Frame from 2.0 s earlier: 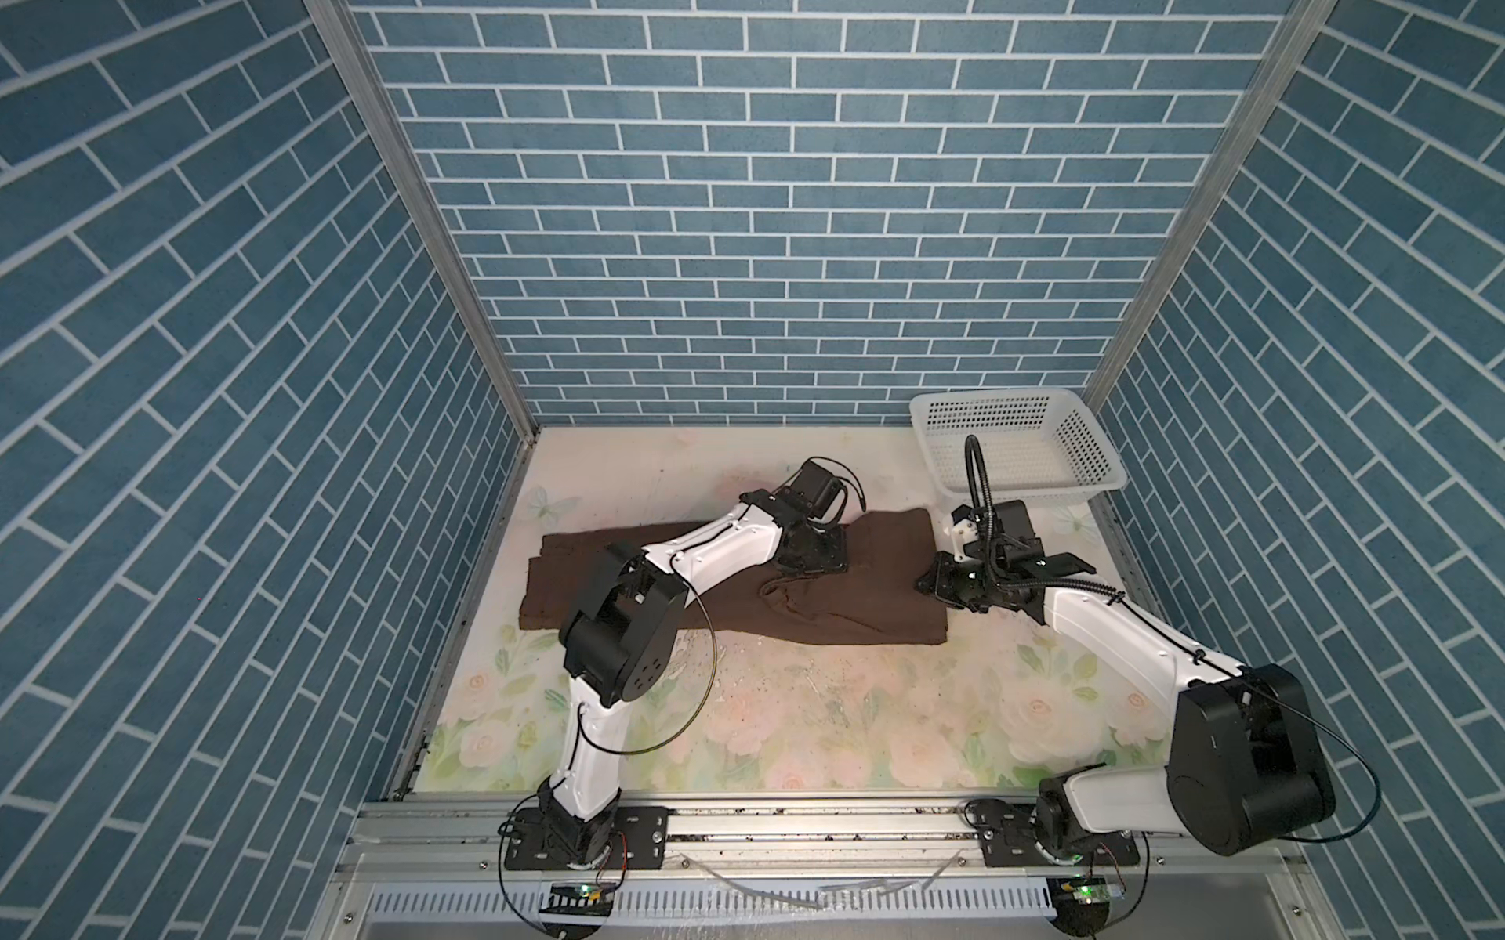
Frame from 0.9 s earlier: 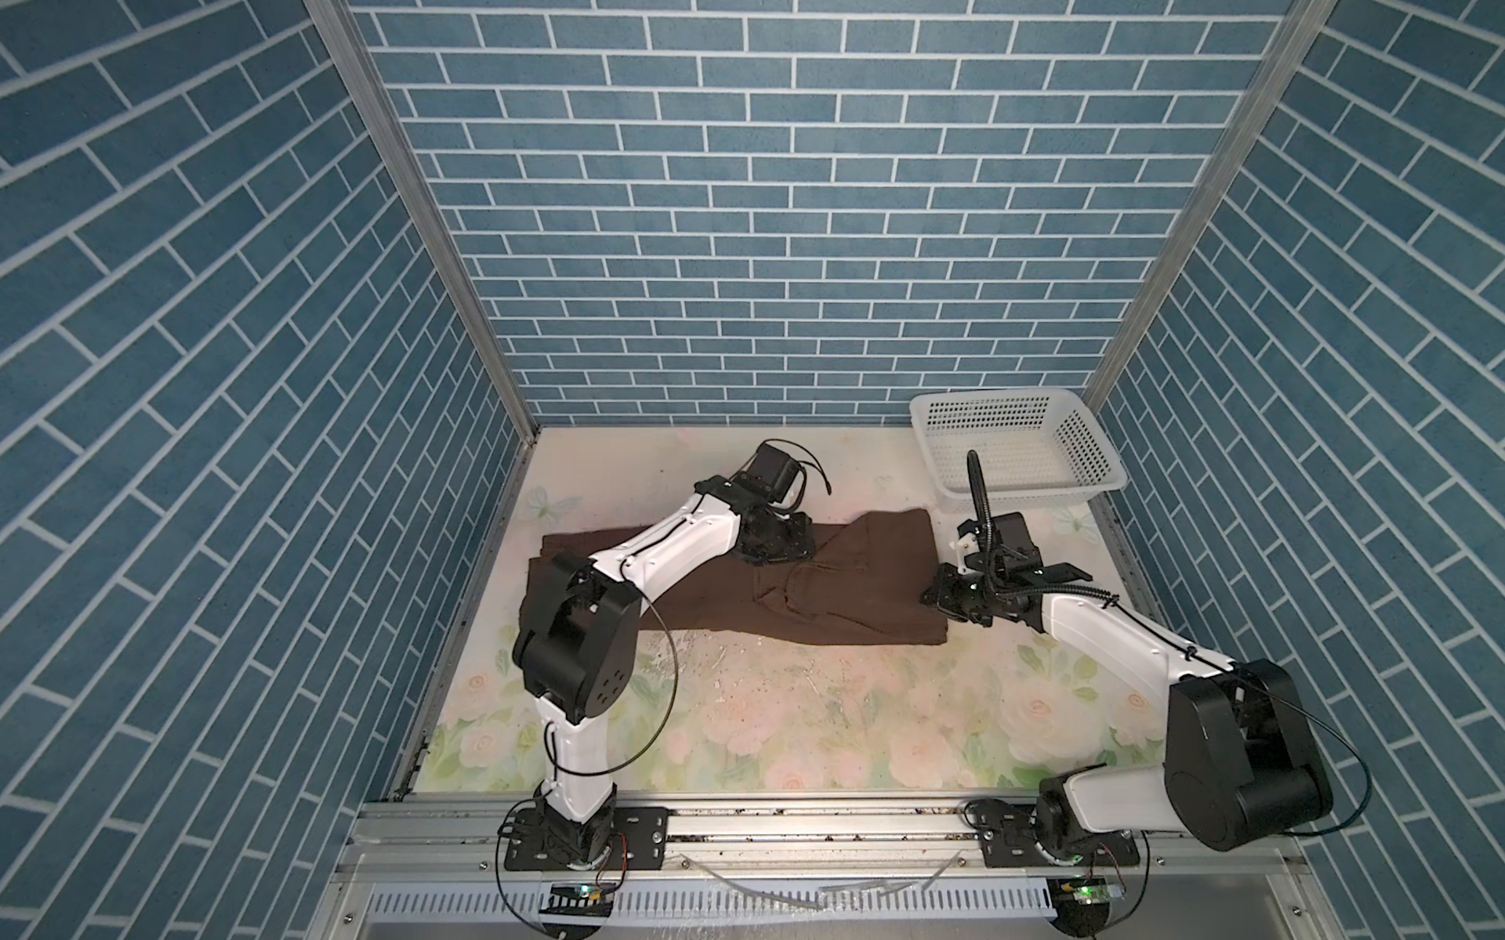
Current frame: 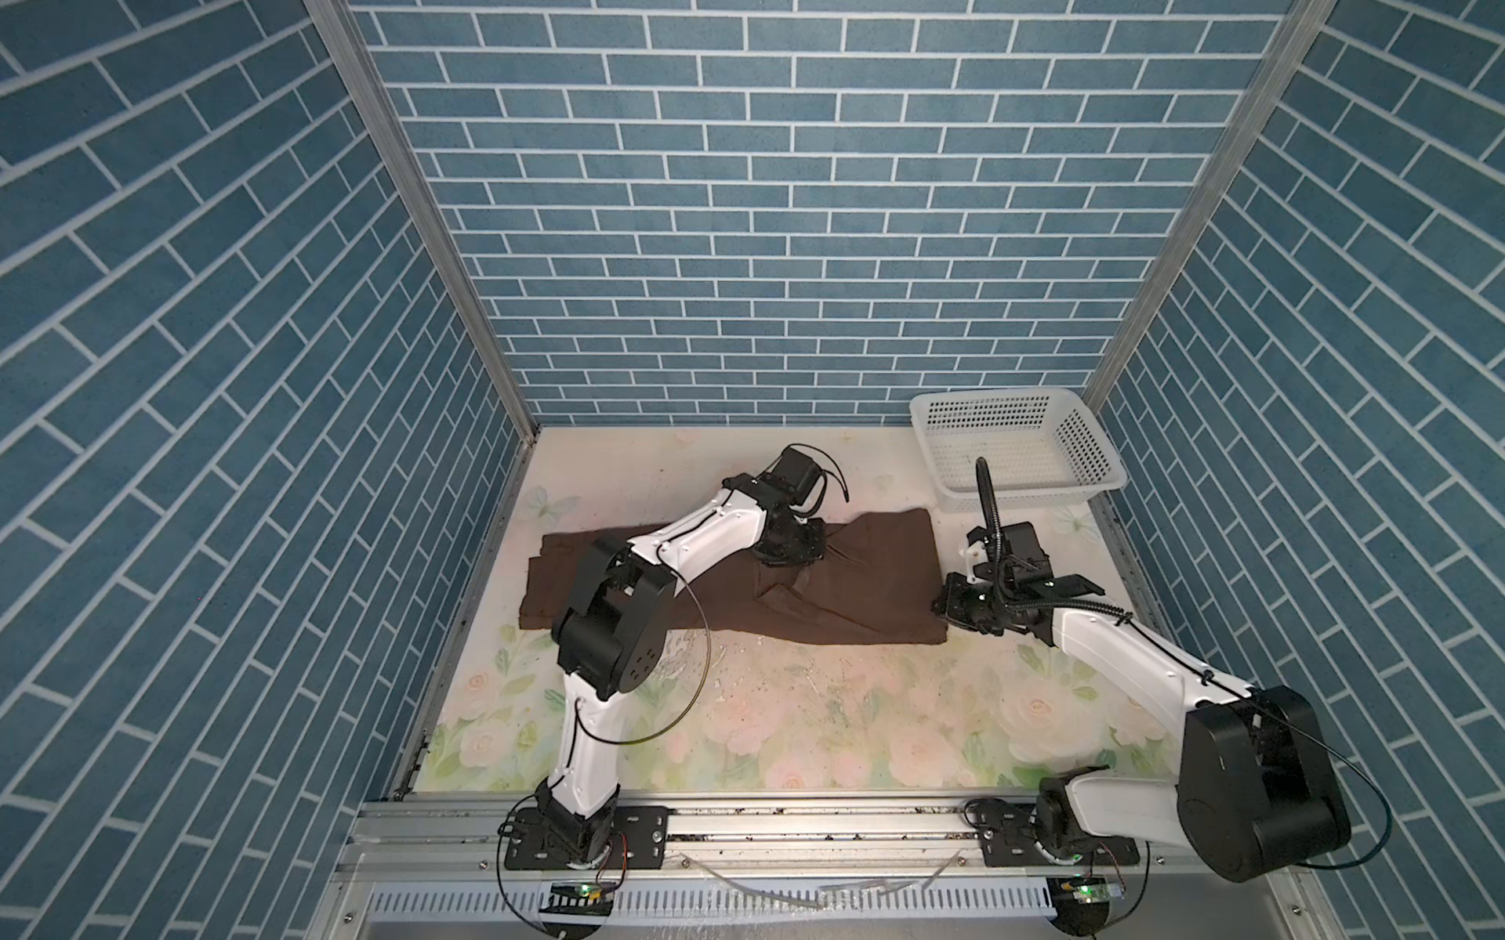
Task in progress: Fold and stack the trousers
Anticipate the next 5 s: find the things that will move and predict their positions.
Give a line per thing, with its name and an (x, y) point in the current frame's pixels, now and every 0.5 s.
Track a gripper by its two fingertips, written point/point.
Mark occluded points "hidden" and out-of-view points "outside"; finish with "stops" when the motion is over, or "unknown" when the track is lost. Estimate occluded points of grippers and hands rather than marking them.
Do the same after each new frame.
robot's left gripper: (811, 560)/(812, 560) (764, 601)/(774, 596) (759, 579)/(773, 571) (769, 583)/(774, 580) (741, 589)/(748, 584) (733, 592)/(742, 586) (781, 584)/(795, 577) (807, 566)/(808, 565) (788, 605)/(788, 605) (767, 622)/(767, 622) (789, 569)/(795, 568)
robot's right gripper: (933, 606)/(933, 607) (925, 607)/(926, 607) (900, 614)/(917, 615) (810, 619)/(833, 604) (769, 643)/(794, 622) (788, 603)/(789, 603) (827, 552)/(828, 552) (832, 554)/(833, 555) (833, 557)/(834, 557) (831, 558)/(832, 558) (838, 575)/(839, 576)

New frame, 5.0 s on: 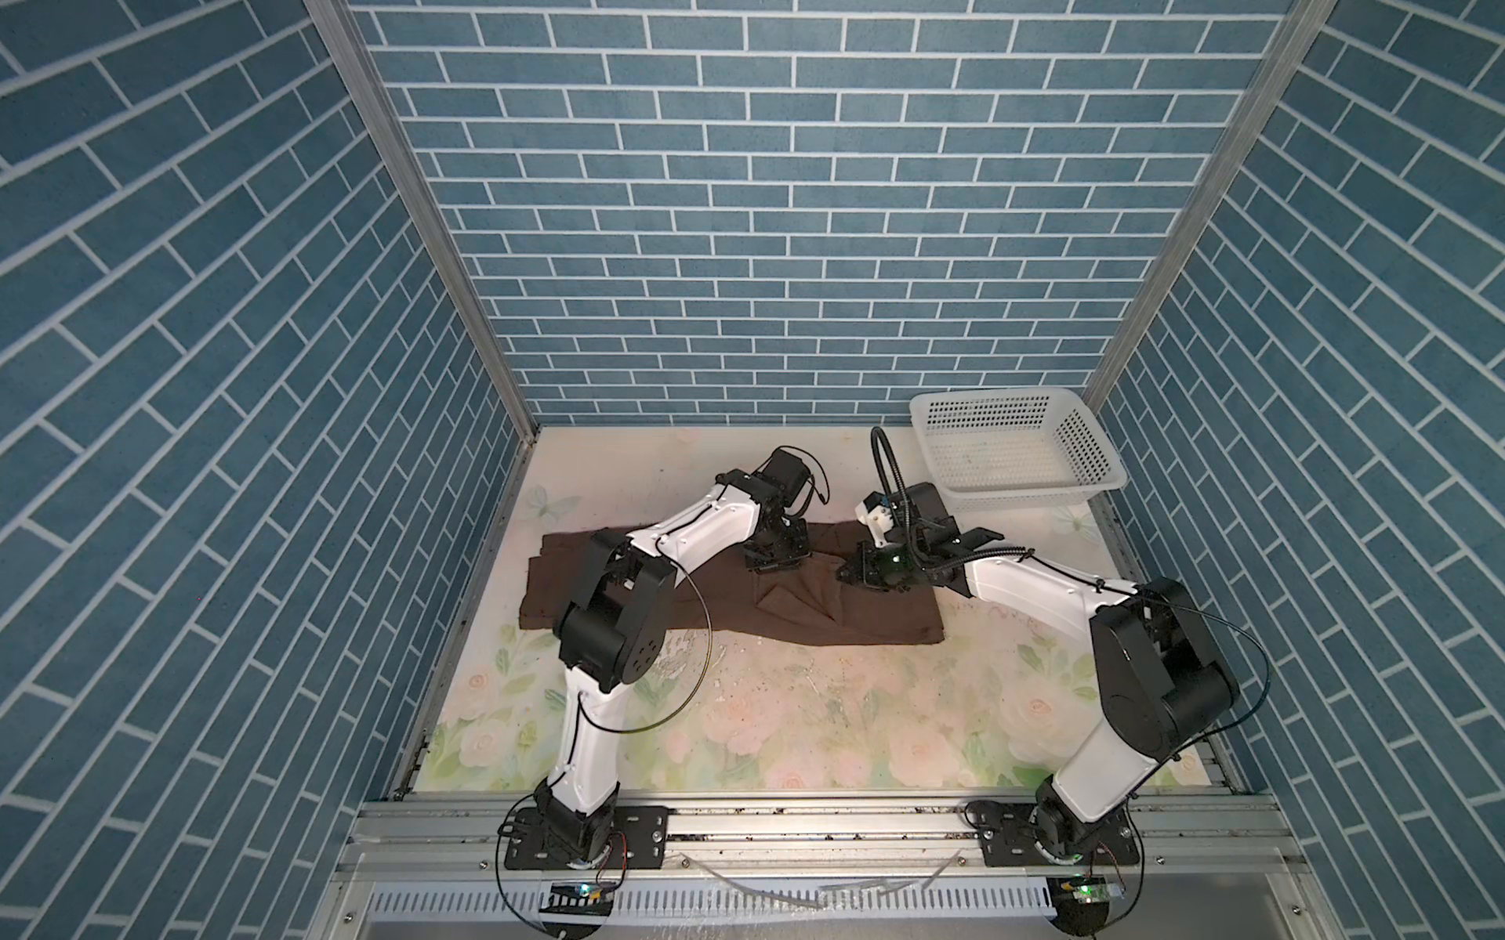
brown trousers: (745, 580) (745, 580) (745, 580) (741, 582) (738, 583) (738, 583) (741, 584) (743, 585) (743, 585) (749, 585) (784, 588)
robot's left gripper: (790, 568)/(796, 566) (784, 598)/(785, 598) (747, 640)/(747, 640) (705, 597)/(717, 589) (760, 559)/(784, 550) (782, 571)/(811, 571) (803, 573)/(830, 574) (821, 560)/(821, 560) (753, 537)/(767, 534) (752, 530)/(770, 527) (776, 577)/(791, 574)
robot's right gripper: (837, 575)/(839, 575) (839, 578)/(840, 578) (836, 585)/(837, 585) (753, 628)/(765, 622) (825, 577)/(846, 573) (901, 617)/(936, 626) (908, 613)/(923, 620) (933, 626)/(935, 628) (933, 627)/(935, 628) (933, 627)/(935, 629) (978, 613)/(981, 615)

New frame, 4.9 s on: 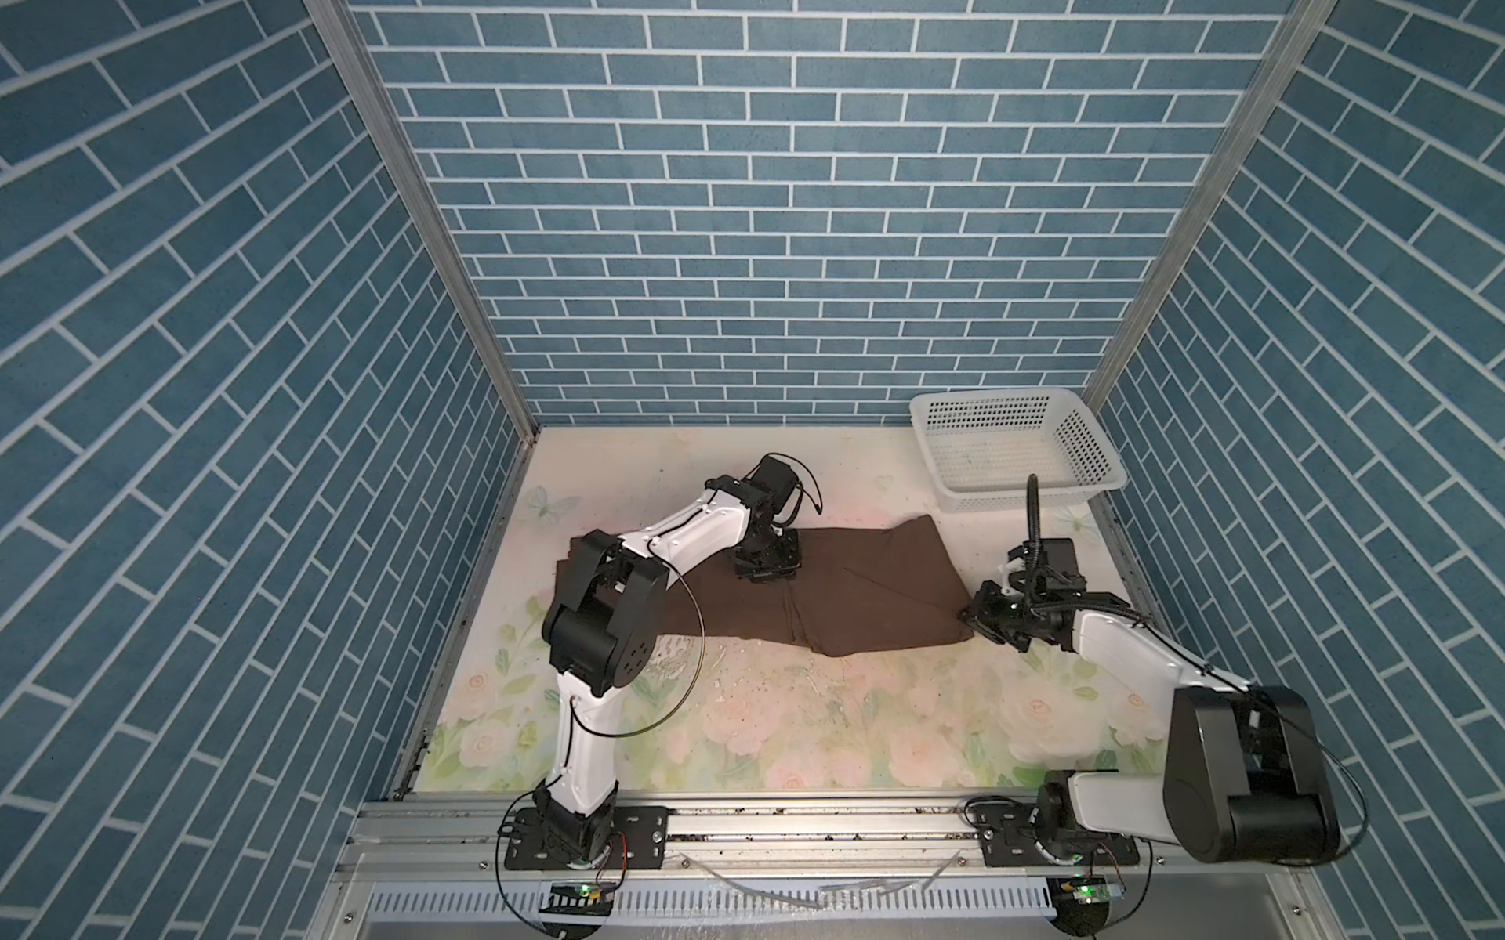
brown trousers: (774, 587) (851, 590) (847, 589) (842, 588) (838, 592) (834, 597) (828, 602) (789, 615) (750, 627) (726, 641) (725, 644)
robot's left gripper: (779, 579)/(794, 576) (695, 584)/(704, 580) (659, 620)/(681, 606) (656, 598)/(680, 585) (672, 586)/(673, 585) (654, 629)/(654, 628) (633, 642)/(649, 632) (607, 614)/(614, 608) (612, 656)/(612, 656) (610, 650)/(614, 642) (619, 666)/(638, 634)
robot's right gripper: (961, 616)/(963, 618) (1044, 571)/(1047, 573) (998, 533)/(1002, 534) (998, 537)/(1002, 538) (999, 537)/(1002, 539) (997, 541)/(1000, 542) (996, 545)/(999, 546) (836, 513)/(840, 511) (686, 609)/(689, 606) (639, 672)/(654, 647) (812, 576)/(834, 569)

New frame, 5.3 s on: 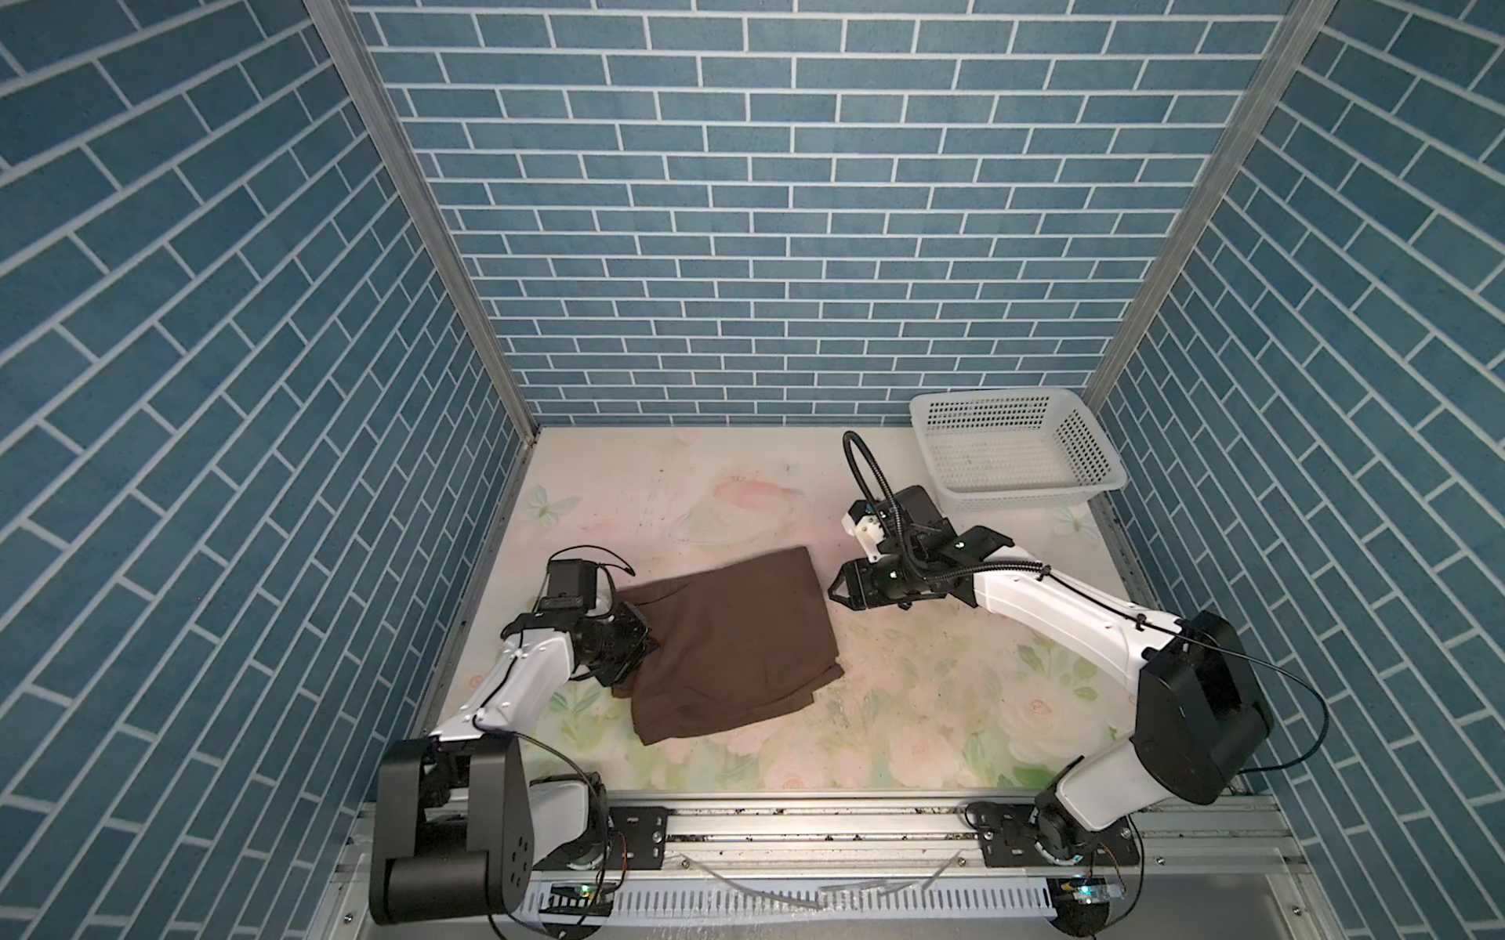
brown trousers: (727, 644) (734, 606) (731, 606) (742, 605) (751, 602) (758, 598) stops
robot's left gripper: (657, 646)/(658, 644) (703, 531)/(704, 529) (692, 534)/(694, 532) (730, 516)/(731, 515) (772, 504)/(773, 502) (798, 479)/(799, 478) (837, 493)/(838, 491) (859, 494)/(859, 492) (849, 489)/(851, 487) (835, 479)/(836, 477) (840, 482)/(841, 480)
robot's right gripper: (829, 594)/(851, 590) (854, 587)/(875, 587) (854, 578)/(876, 579) (755, 538)/(791, 520) (734, 555)/(774, 538) (777, 570)/(822, 551) (792, 543)/(836, 529) (807, 539)/(849, 529) (806, 560)/(852, 544) (821, 587)/(873, 567) (832, 539)/(874, 536)

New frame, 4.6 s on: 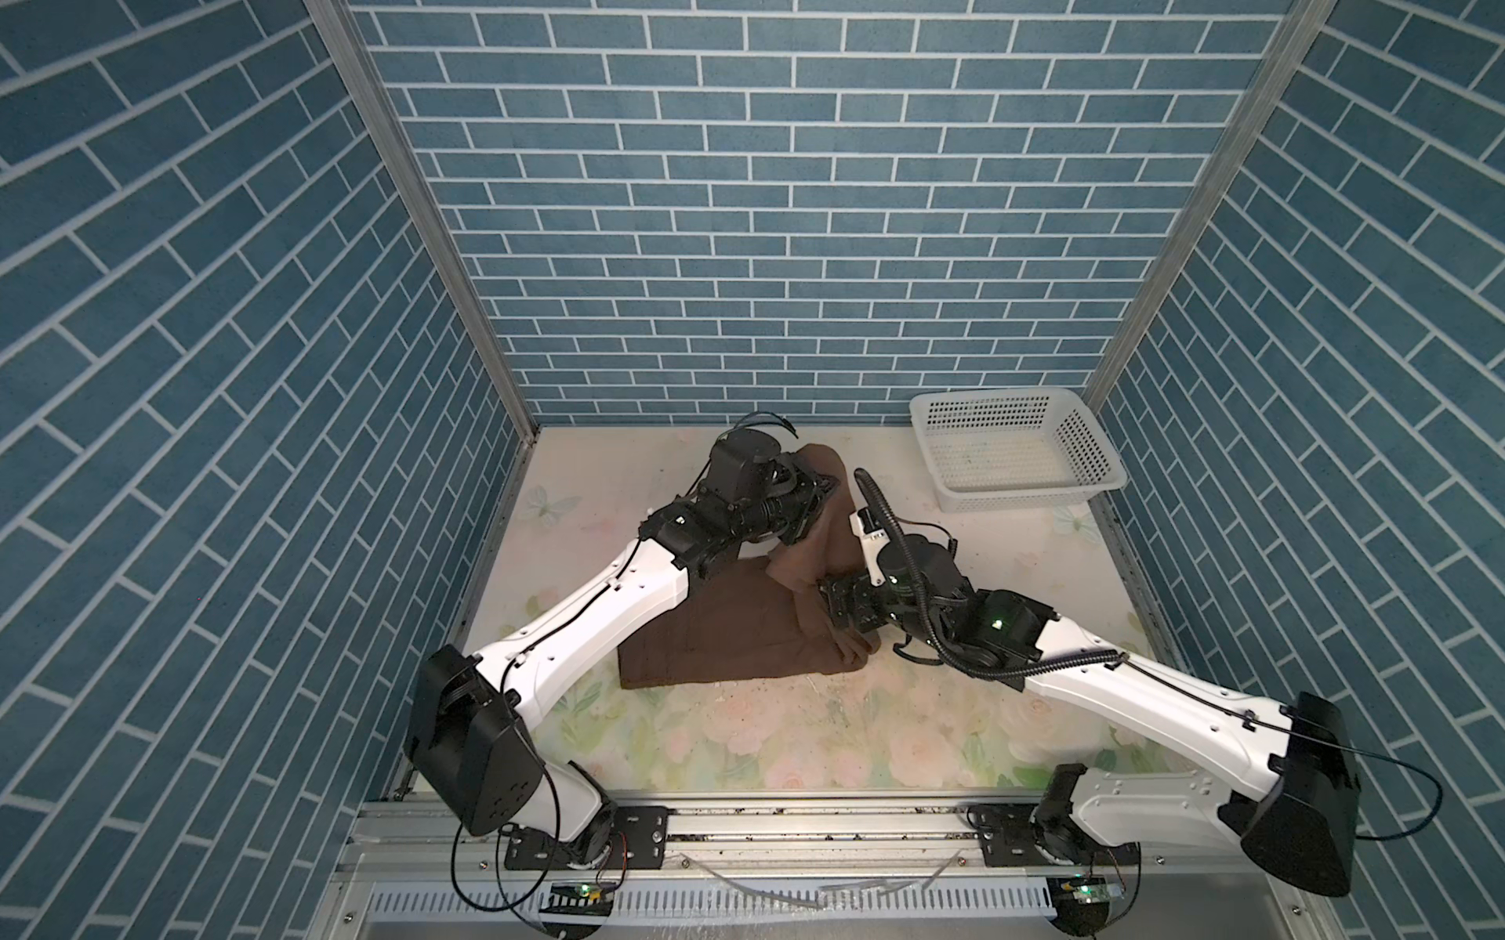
brown trousers: (767, 595) (767, 592) (775, 596) (778, 597) (780, 597) (781, 597) (803, 602) (870, 627) stops
robot's left gripper: (835, 482)/(835, 480) (842, 481)/(843, 479) (858, 492)/(859, 490) (870, 491)/(871, 489) (874, 495)/(875, 493) (882, 495)/(884, 492) (799, 481)/(811, 453) (712, 636)/(731, 610) (728, 619)/(730, 617) (617, 629)/(617, 629) (692, 621)/(719, 598)
robot's right gripper: (819, 584)/(872, 564) (835, 534)/(879, 532) (884, 537)/(926, 532) (843, 556)/(876, 552) (844, 537)/(881, 533) (862, 527)/(864, 527) (954, 523)/(956, 524) (1011, 565)/(1013, 566) (1016, 567)/(1018, 568) (985, 560)/(987, 561) (983, 568)/(985, 569)

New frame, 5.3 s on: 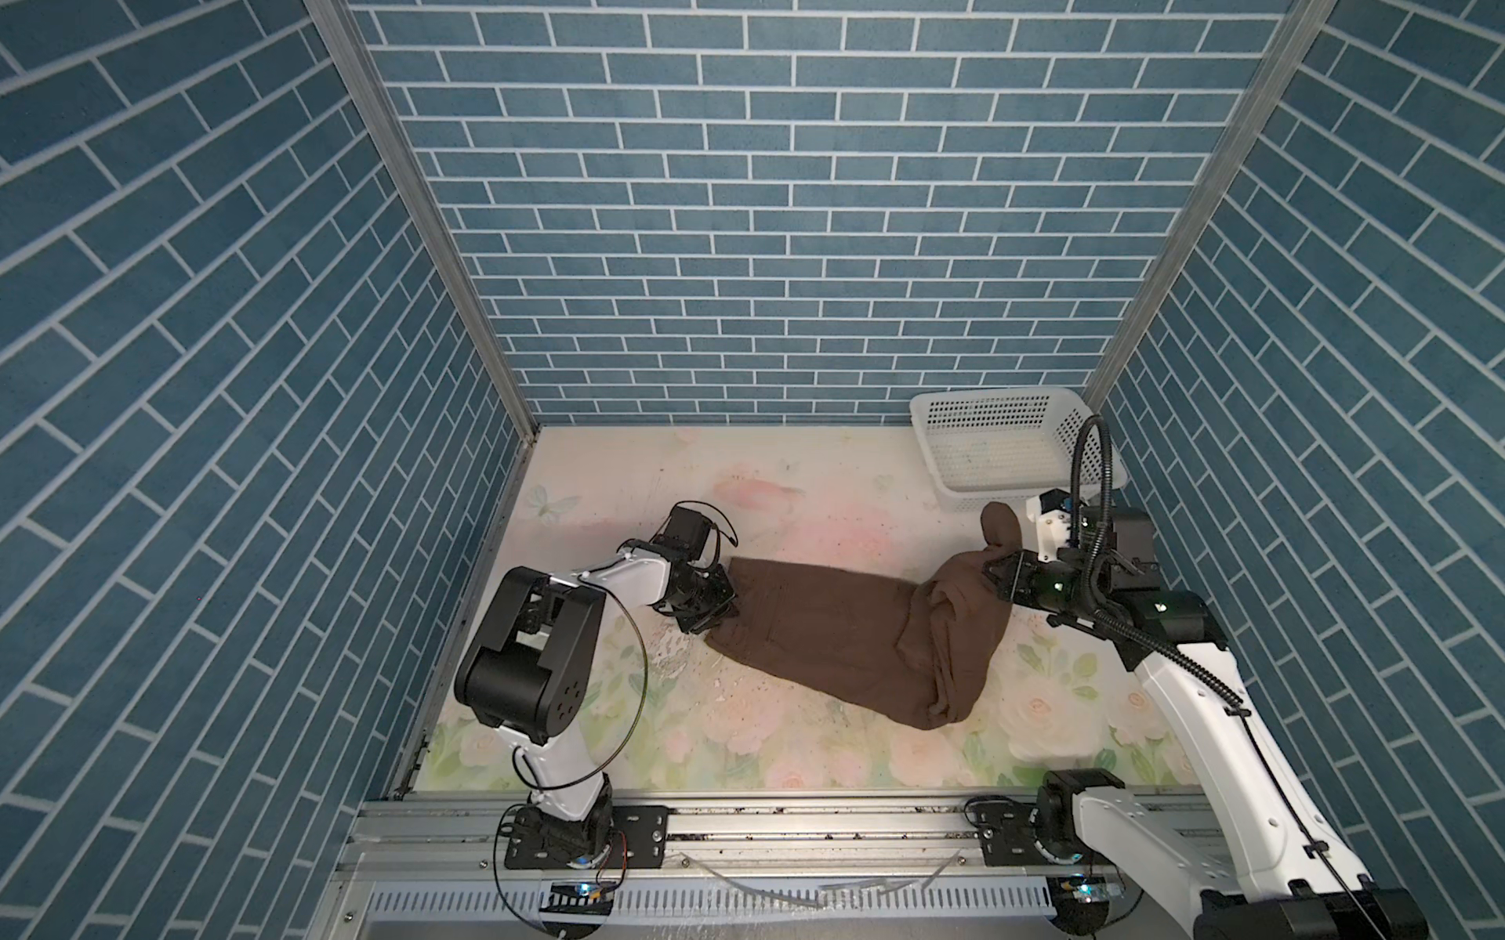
brown trousers: (875, 627) (829, 619) (783, 611) (781, 612) (779, 613) (821, 622) (802, 625) (770, 627) (756, 626) stops
robot's left gripper: (733, 618)/(737, 615) (606, 599)/(609, 595) (590, 625)/(593, 621) (571, 611)/(574, 607) (573, 614)/(578, 609) (612, 652)/(617, 645) (643, 655)/(660, 630) (578, 619)/(592, 588) (586, 638)/(597, 608) (616, 646)/(620, 637) (632, 636)/(636, 628)
robot's right gripper: (987, 568)/(989, 568) (970, 585)/(975, 587) (993, 610)/(1021, 625) (947, 608)/(982, 624) (949, 639)/(970, 650) (1021, 631)/(1023, 632) (957, 533)/(960, 533) (784, 563)/(786, 561) (715, 600)/(716, 598) (691, 629)/(692, 627) (657, 681)/(664, 660)

